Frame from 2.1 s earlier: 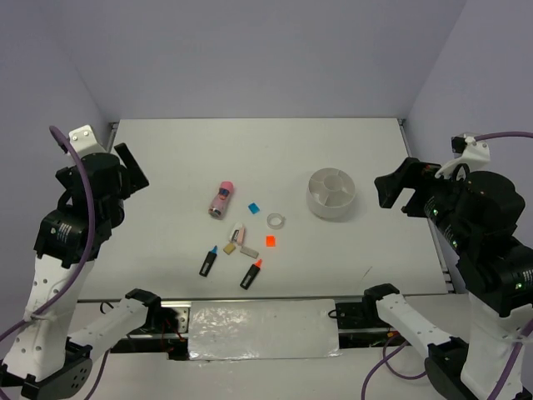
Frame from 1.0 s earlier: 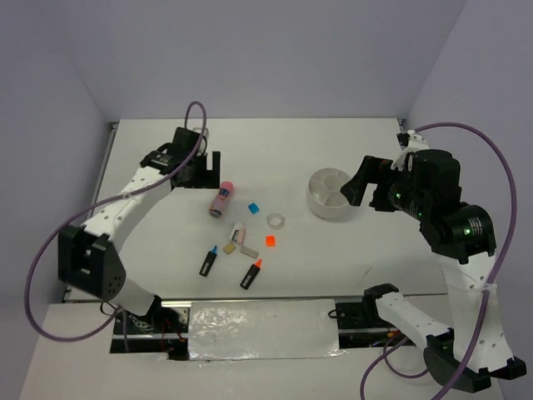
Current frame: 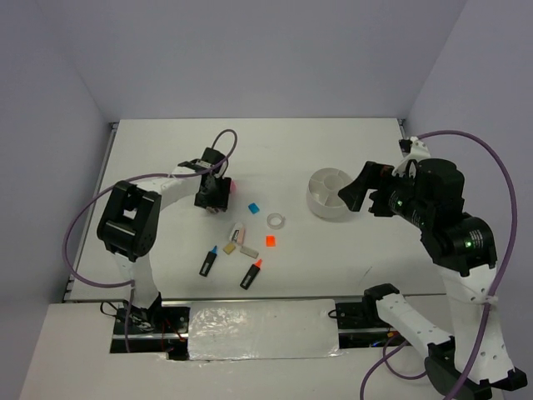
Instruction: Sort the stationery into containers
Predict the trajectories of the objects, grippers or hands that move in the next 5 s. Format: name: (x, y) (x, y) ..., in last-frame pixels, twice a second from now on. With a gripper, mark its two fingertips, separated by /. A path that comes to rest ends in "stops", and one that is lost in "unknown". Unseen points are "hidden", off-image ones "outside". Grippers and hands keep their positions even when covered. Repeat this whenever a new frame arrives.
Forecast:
clear tube with pink lid: (222, 198) (256, 174) (265, 181) (275, 180) (332, 164) (333, 179) (333, 180) (332, 181) hidden hidden hidden
robot's left gripper: (208, 207)/(224, 209) (247, 181)/(259, 186) (256, 192)/(265, 200) (248, 191)/(264, 201) (208, 193)/(233, 201) (195, 207)/(222, 215) (193, 211)/(220, 219) (191, 215)/(218, 222) (212, 241)/(238, 249) (233, 280)/(256, 292) (243, 276)/(259, 284)
robot's right gripper: (340, 190)/(368, 193) (289, 168)/(310, 179) (254, 165)/(276, 175) (257, 177)/(268, 179) (336, 152)/(350, 156) (332, 163)/(345, 166) (332, 166)/(348, 170) (325, 153)/(354, 160) (305, 193)/(334, 198) (304, 201)/(333, 207) (305, 202)/(334, 207)

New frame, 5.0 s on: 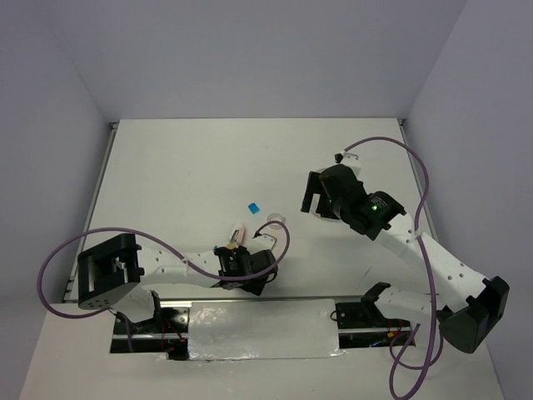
black highlighter with orange tip: hidden hidden (205, 239) (197, 237) (207, 238) (210, 239) (237, 230) (290, 181) (300, 193) stops
orange highlighter cap: hidden (271, 241) (271, 241) (271, 241) (271, 241) (271, 236) (278, 193) (308, 144) (304, 157) (309, 157) (306, 165)
robot's left gripper: (242, 276)/(259, 285) (247, 283)/(254, 286) (204, 251)/(213, 250) (193, 247)/(202, 247) (202, 248)/(211, 248) (203, 249)/(212, 249) (230, 243)/(238, 245) (290, 186)/(292, 190) (299, 200)/(299, 205) (296, 207)/(296, 212) (298, 201)/(298, 206)
robot's right gripper: (305, 202)/(334, 207) (302, 209)/(330, 214) (252, 225)/(275, 224) (262, 240)/(280, 239) (265, 242)/(278, 241) (267, 239)/(275, 239) (275, 186)/(282, 188) (305, 135)/(307, 132) (304, 150)/(305, 146) (308, 152)/(308, 147) (305, 161)/(305, 156)

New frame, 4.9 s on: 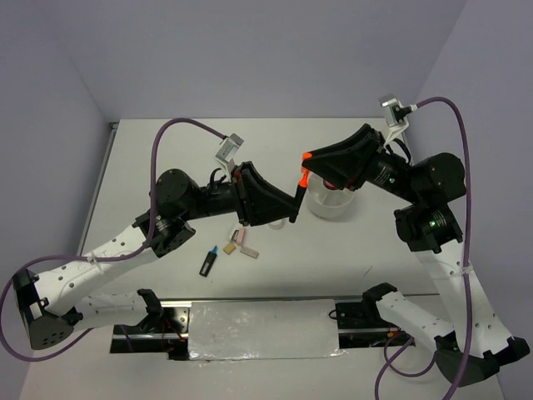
black highlighter with orange tip: (299, 197) (300, 193) (306, 181) (302, 163) (303, 154) (305, 150) (303, 149) (297, 156) (295, 173) (294, 182) (296, 180)
orange highlighter cap: (306, 163) (306, 168) (310, 159) (305, 141) (307, 134) (309, 132) (308, 131) (304, 137) (300, 153) (298, 162) (298, 160)
robot's left gripper: (298, 203)/(298, 208) (299, 198)/(299, 203) (307, 188)/(307, 194) (303, 173)/(306, 179) (297, 160)/(304, 168) (299, 156)/(306, 164) (295, 152)/(303, 160) (293, 156)/(313, 186) (296, 181)/(297, 210) (300, 194)/(300, 203) (302, 191)/(302, 196)
robot's right gripper: (304, 158)/(305, 154) (305, 164)/(304, 159) (306, 172)/(304, 164) (307, 177)/(309, 153) (312, 154)/(330, 138) (287, 145)/(305, 138) (291, 141)/(296, 139) (285, 151)/(288, 147) (284, 178)/(284, 172) (283, 182)/(282, 175) (283, 184)/(283, 165)

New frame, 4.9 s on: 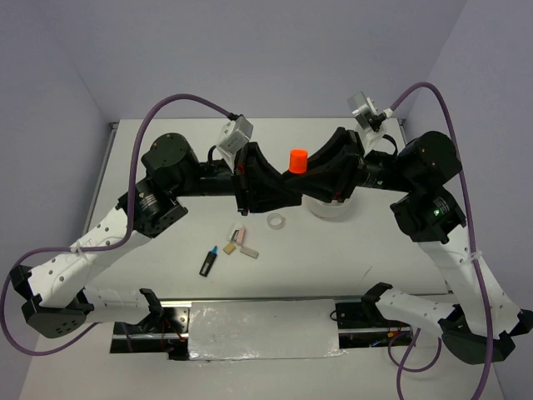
orange highlighter cap: (298, 161) (299, 156) (300, 160) (301, 164) (303, 167) (302, 169) (300, 165) (299, 166) (295, 166) (292, 172) (296, 168)
robot's left gripper: (302, 194)/(302, 200) (301, 187)/(302, 193) (302, 195)/(303, 200) (303, 194)/(304, 199) (301, 193)/(302, 199) (297, 197)/(297, 202) (294, 192)/(294, 197) (292, 195)/(292, 199) (285, 189)/(285, 194) (284, 197)/(284, 202) (283, 200)/(283, 206)
robot's right gripper: (283, 180)/(283, 174) (285, 184)/(288, 152) (289, 164)/(296, 139) (290, 158)/(290, 156) (290, 163)/(291, 159) (290, 168)/(290, 164) (284, 165)/(284, 161) (289, 170)/(290, 166) (291, 195)/(291, 185) (291, 184)/(292, 169) (287, 171)/(287, 168)

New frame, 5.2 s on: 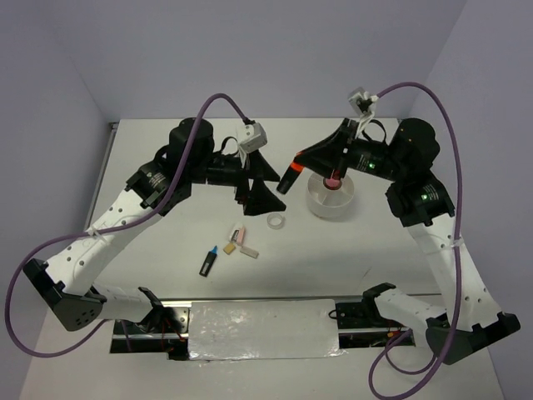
black highlighter with orange tip: (289, 177) (355, 175) (350, 173) (347, 185) (348, 185) hidden hidden hidden (348, 184) stops
orange highlighter cap: (298, 162) (364, 167) (357, 165) (351, 179) (352, 179) hidden hidden hidden (353, 178) stops
black highlighter with blue tip: (208, 262) (208, 262) (208, 262) (208, 262) (208, 262) (208, 262) (208, 262) (207, 262) (207, 243) stops
robot's left gripper: (279, 179)/(286, 205) (226, 182)/(251, 198) (208, 193)/(235, 204) (205, 198)/(233, 208) (207, 213)/(234, 221) (193, 255)/(220, 255) (193, 268)/(216, 267) (201, 270)/(210, 270) (204, 252)/(212, 251) stops
robot's right gripper: (296, 156)/(297, 154) (364, 158)/(368, 158) (357, 158)/(360, 158) (348, 161)/(361, 162) (346, 147)/(369, 148) (309, 178)/(331, 172) (298, 185)/(319, 176) (280, 198)/(301, 186) (252, 206)/(274, 201) (244, 209)/(260, 204) (249, 213)/(259, 209)

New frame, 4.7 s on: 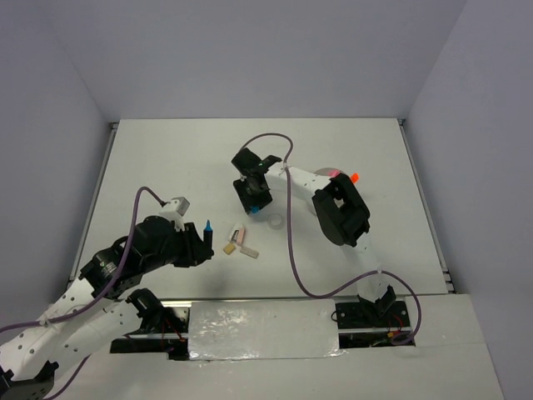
black highlighter with blue tip: (207, 240) (211, 240) (214, 241) (230, 236) (263, 219) (279, 204) (285, 201) (286, 200) (286, 200) (286, 199) (286, 192)
blue highlighter cap: (254, 208) (253, 208) (252, 208) (261, 189) (281, 137) (283, 152) (283, 164) (285, 165) stops
robot's left gripper: (205, 251)/(213, 251) (210, 252)/(218, 253) (211, 252)/(219, 253) (230, 248)/(235, 251) (272, 220)/(270, 226) (280, 216)/(277, 222) (287, 211)/(285, 217) (287, 210)/(285, 215) (287, 209)/(286, 215) (286, 209)/(285, 214) (286, 203)/(286, 209)
robot's right gripper: (248, 213)/(259, 208) (247, 214)/(259, 208) (248, 210)/(255, 207) (249, 200)/(255, 198) (283, 137)/(283, 133) (283, 150)/(283, 146) (281, 163)/(280, 160) (284, 164)/(283, 160) (285, 164)/(284, 159) (286, 167)/(285, 162) (287, 171)/(286, 166)

